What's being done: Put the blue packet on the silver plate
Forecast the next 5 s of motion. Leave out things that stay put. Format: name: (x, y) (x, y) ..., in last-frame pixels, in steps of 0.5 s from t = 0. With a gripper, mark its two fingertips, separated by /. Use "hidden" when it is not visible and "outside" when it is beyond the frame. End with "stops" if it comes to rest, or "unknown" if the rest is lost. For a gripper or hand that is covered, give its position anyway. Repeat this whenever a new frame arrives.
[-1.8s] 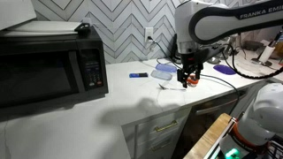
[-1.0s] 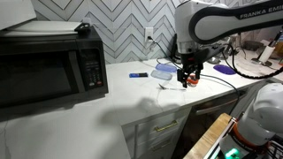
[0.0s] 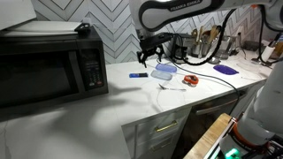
blue packet: (138, 75) (138, 75) (138, 75) (138, 75) (138, 75) (138, 75) (138, 75) (139, 75) (139, 75) (140, 68) (157, 62)
gripper: (160, 61)/(147, 66) (147, 63)/(135, 69) (143, 66)/(131, 71) (141, 65)/(130, 71) (137, 70)/(126, 73) (137, 73)/(128, 76) (136, 74)/(130, 76) (134, 76)/(132, 76) (133, 75)/(133, 75) (137, 65)/(137, 65) (149, 48)/(149, 48)

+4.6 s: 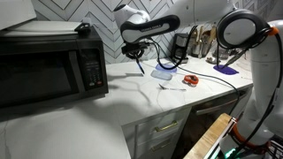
blue packet: (140, 67) (161, 61) (181, 55) (198, 51) (202, 52) (207, 53) (221, 53) (219, 55) (217, 57) (216, 59) (215, 60)
gripper: (139, 61)/(138, 61) (153, 46)/(153, 46) (178, 40)/(178, 40) (200, 46)/(200, 46) (199, 46)/(199, 46) (207, 47)/(207, 47) (220, 46)/(220, 46) (215, 47)/(215, 47) (215, 48)/(214, 48) (215, 52)/(215, 52) (216, 54)/(216, 54)

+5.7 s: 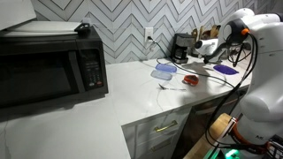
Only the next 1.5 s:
gripper: (215, 56)/(213, 57) (218, 53)/(210, 56) (223, 50)/(212, 54) (224, 46)/(213, 48)

